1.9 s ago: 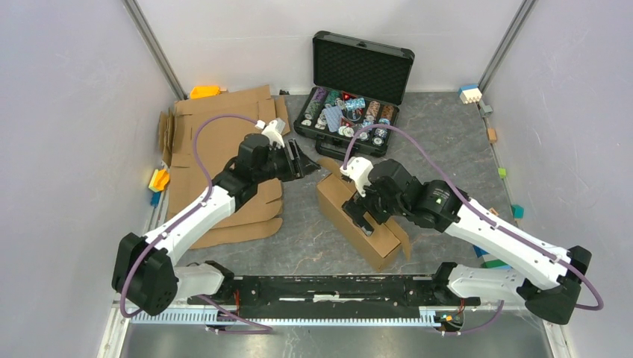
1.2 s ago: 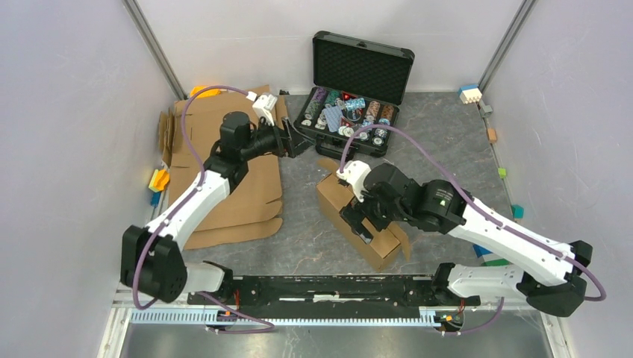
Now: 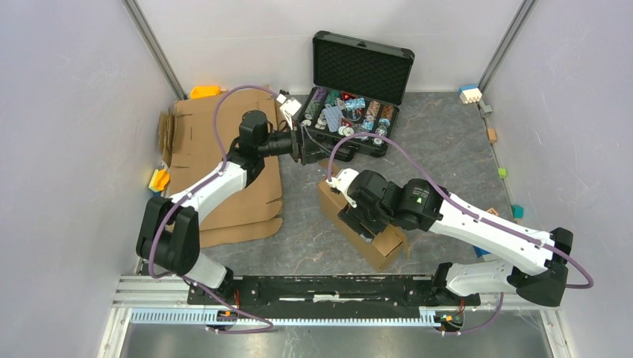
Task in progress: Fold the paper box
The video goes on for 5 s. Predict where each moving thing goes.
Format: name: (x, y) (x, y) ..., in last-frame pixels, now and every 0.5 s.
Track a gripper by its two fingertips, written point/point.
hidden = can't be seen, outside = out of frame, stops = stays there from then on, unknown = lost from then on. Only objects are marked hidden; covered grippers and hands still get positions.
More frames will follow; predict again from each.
brown cardboard box: (363, 219) (364, 219) (365, 219) (365, 218) (366, 216) (366, 214) (365, 214) (366, 215) (365, 215) (348, 204) (334, 193)
robot's left gripper: (326, 149)/(333, 155) (324, 166)/(331, 171) (330, 174)/(331, 174) (328, 174)/(328, 174) (325, 176)/(325, 176) (325, 176)/(325, 176) (323, 179)/(323, 179) (319, 180)/(326, 184) (325, 181)/(325, 181) (309, 177)/(316, 180) (277, 170)/(293, 171)
robot's right gripper: (360, 231)/(374, 211) (361, 229)/(376, 209) (361, 228)/(376, 209) (361, 229)/(376, 208) (363, 227)/(378, 207) (366, 225)/(383, 204) (367, 224)/(385, 203) (368, 225)/(386, 201) (375, 229)/(393, 205) (365, 220)/(377, 202) (342, 201)/(355, 178)

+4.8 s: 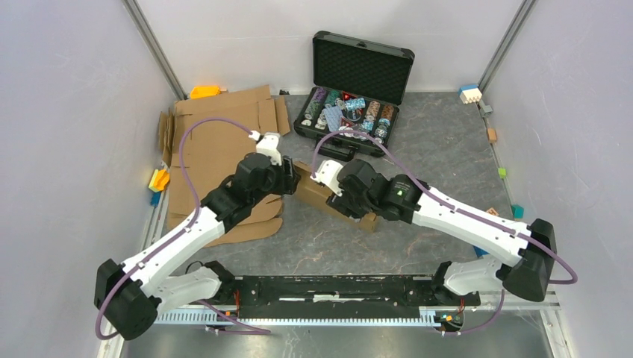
robot's right gripper: (348, 208)/(358, 190) (343, 201)/(358, 175) (371, 191)/(393, 171) (383, 195)/(387, 191) (384, 191)/(384, 191) (382, 189)/(382, 189) (382, 190)/(382, 190) (382, 190)/(382, 190) (384, 189)/(384, 189) (383, 185)/(402, 188) (376, 174)/(405, 173)

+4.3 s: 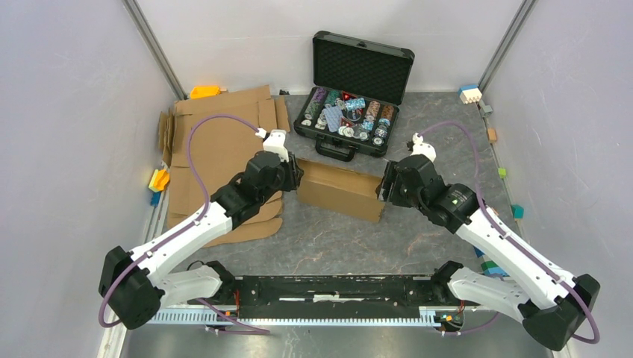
brown cardboard box: (341, 190) (343, 191) (344, 192) (345, 197) (350, 201) (353, 199) (356, 195) (363, 195) (362, 196) (344, 201) (346, 201)
robot's left gripper: (295, 171)/(303, 172) (294, 172)/(304, 173) (291, 174)/(305, 176) (293, 174)/(307, 176) (297, 180)/(311, 182) (308, 179)/(320, 181) (321, 176)/(332, 179) (337, 183)/(347, 185) (333, 200)/(342, 202) (318, 202)/(328, 204) (319, 202)/(333, 206)
robot's right gripper: (378, 189)/(397, 192) (379, 179)/(406, 181) (372, 165)/(394, 160) (372, 185)/(375, 183) (373, 186)/(390, 180) (385, 203)/(393, 200) (381, 225)/(381, 225) (377, 219)/(377, 219) (371, 213)/(371, 213) (358, 206)/(358, 206) (383, 182)/(390, 179)

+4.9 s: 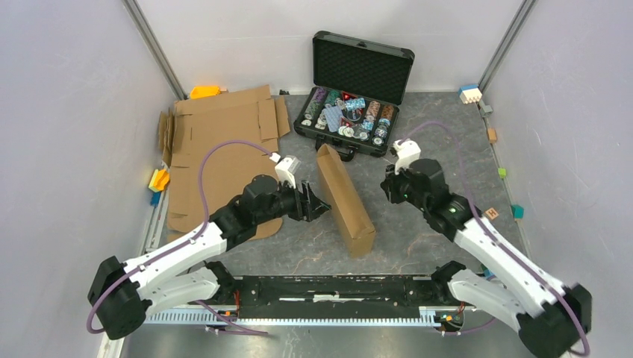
robot's left gripper: (317, 202)/(331, 206) (328, 203)/(341, 206) (333, 203)/(344, 205) (332, 203)/(343, 204) (332, 201)/(344, 203) (321, 201)/(333, 202) (301, 153)/(321, 151) (314, 135)/(331, 133) (318, 141)/(324, 140) (311, 160)/(317, 159) (309, 141)/(315, 141)
robot's right gripper: (382, 184)/(386, 182) (372, 202)/(382, 189) (367, 216)/(373, 204) (358, 225)/(362, 216) (352, 226)/(354, 221) (353, 224)/(355, 219) (353, 224)/(355, 218) (353, 224)/(355, 218) (353, 224)/(355, 218) (353, 226)/(358, 215) (356, 220)/(364, 206)

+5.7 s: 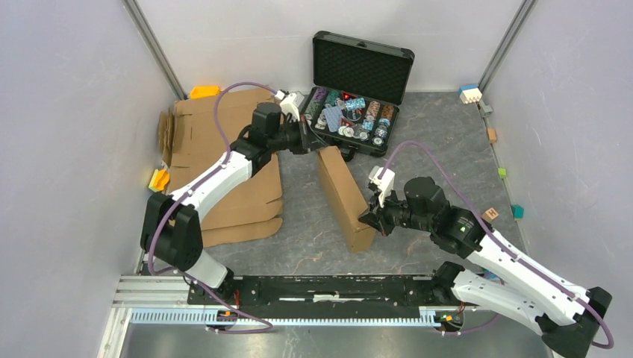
brown cardboard box: (347, 199) (347, 199) (347, 199) (347, 199) (347, 199) (347, 199) (347, 200) (348, 205) (349, 210) stops
robot's left gripper: (326, 145)/(326, 145) (329, 149)/(329, 149) (329, 149)/(329, 149) (333, 148)/(333, 148) (330, 141)/(332, 141) (326, 148)/(327, 148) (325, 148)/(328, 148) (323, 146)/(326, 146) (314, 173)/(318, 173) (300, 159)/(315, 161) (325, 161)/(325, 161)
robot's right gripper: (358, 218)/(358, 218) (359, 217)/(359, 217) (359, 218)/(359, 218) (359, 220)/(359, 220) (360, 216)/(360, 216) (361, 219)/(361, 219) (361, 218)/(361, 218) (360, 216)/(360, 216) (351, 229)/(351, 229) stops

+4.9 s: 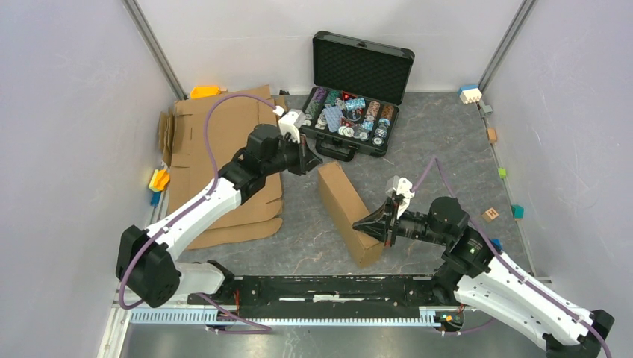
brown cardboard box: (350, 215) (351, 215) (352, 215) (352, 215) (351, 214) (351, 214) (350, 213) (351, 213) (351, 213) (372, 194) (431, 154)
robot's left gripper: (322, 160)/(322, 160) (331, 171)/(331, 171) (332, 170)/(332, 170) (332, 170)/(332, 170) (332, 169)/(332, 169) (332, 169)/(332, 169) (309, 162)/(325, 166) (277, 176)/(301, 179) (273, 184)/(297, 186) stops
robot's right gripper: (352, 225)/(352, 225) (353, 237)/(353, 237) (353, 233)/(353, 233) (354, 236)/(354, 236) (355, 232)/(355, 232) (354, 236)/(355, 231) (350, 203)/(370, 183) (346, 206)/(370, 193) (338, 217)/(361, 204) (361, 188)/(379, 177) (425, 156)/(445, 150)

